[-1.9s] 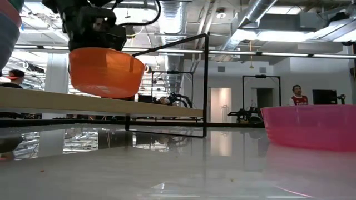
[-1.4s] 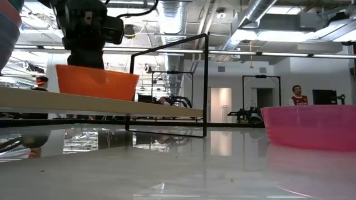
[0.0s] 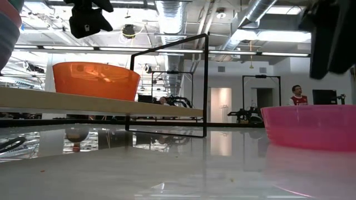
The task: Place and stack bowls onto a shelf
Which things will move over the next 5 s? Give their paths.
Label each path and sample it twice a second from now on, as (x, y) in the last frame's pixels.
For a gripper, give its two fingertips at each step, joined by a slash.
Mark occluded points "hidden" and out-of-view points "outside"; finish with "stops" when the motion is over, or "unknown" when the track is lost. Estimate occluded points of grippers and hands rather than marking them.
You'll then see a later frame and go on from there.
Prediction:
pink bowl: (317, 128) (317, 128) (296, 105) (296, 31) hidden hidden hidden hidden hidden hidden hidden
right gripper: (337, 73)/(317, 78) (314, 116)/(318, 113) (297, 87)/(299, 96) outside outside outside outside outside outside outside outside

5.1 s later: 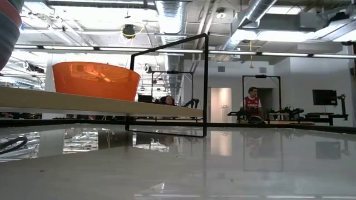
orange bowl: (96, 82) (96, 82) (96, 82) (97, 83) (100, 84) (102, 85) (105, 85) stops
pink bowl: hidden (164, 1) (126, 25) (103, 47) (103, 62) (105, 62) (107, 63) (108, 63) (108, 63) (108, 64) (107, 71)
left gripper: outside outside outside (91, 23)/(97, 23) (100, 42)/(105, 41) (104, 42)/(108, 41) (107, 42)/(111, 41) (114, 36)/(117, 34) (125, 16)/(128, 13) (114, 36)/(118, 33) (106, 55)/(111, 53)

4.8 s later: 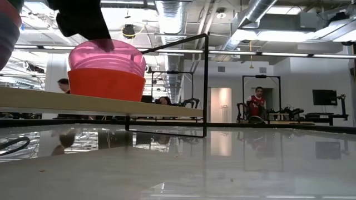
pink bowl: (107, 66) (106, 79) stops
green bowl: hidden hidden hidden hidden hidden (314, 6) (263, 3) (209, 2) (194, 5) (179, 9) (169, 12)
left gripper: (108, 52)/(113, 49) (103, 61)/(107, 58) outside outside outside outside outside outside outside outside outside
right gripper: outside outside outside outside outside outside outside outside outside (196, 20)/(198, 25) (188, 21)/(190, 25)

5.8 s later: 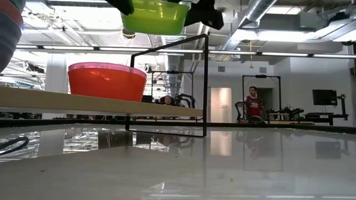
orange bowl: (107, 84) (107, 84) (107, 84) (107, 84) (107, 84) (107, 84) (104, 84) (100, 83) (112, 84) stops
pink bowl: (107, 80) (107, 80) (107, 80) (107, 80) (107, 80) (107, 80) (104, 79) (100, 78) (112, 79) stops
green bowl: (154, 17) (137, 20) (113, 29) (128, 23) (123, 20) (111, 51) (104, 64) (100, 71) (112, 74) stops
left gripper: (127, 15)/(133, 12) (113, 9)/(119, 7) (75, 23)/(80, 21) (91, 21)/(96, 18) (85, 17)/(91, 15) (73, 51)/(78, 49) (64, 62)/(71, 60) (61, 60)/(80, 56) (89, 46)/(113, 43) (108, 21)/(129, 22) (114, 13)/(134, 17)

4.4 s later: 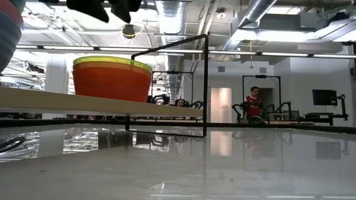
left gripper: (107, 22)/(128, 23) (112, 15)/(132, 19) (122, 5)/(140, 9) outside outside outside outside outside outside outside outside

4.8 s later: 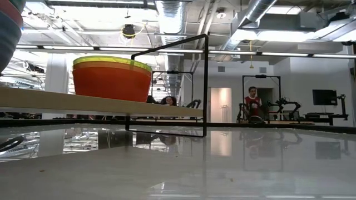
orange bowl: (112, 84) (112, 84) (117, 84) (122, 87) stops
pink bowl: (112, 79) (112, 79) (117, 80) (123, 82) stops
green bowl: (112, 74) (112, 74) (117, 74) (123, 77) stops
translucent blue bowl: hidden hidden (128, 43) (123, 47) (125, 50) (127, 52) (124, 61) (123, 70) stops
left gripper: outside outside (117, 21)/(133, 21) (113, 24)/(124, 15) (113, 29)/(125, 8) (113, 34)/(130, 7) outside outside outside outside outside

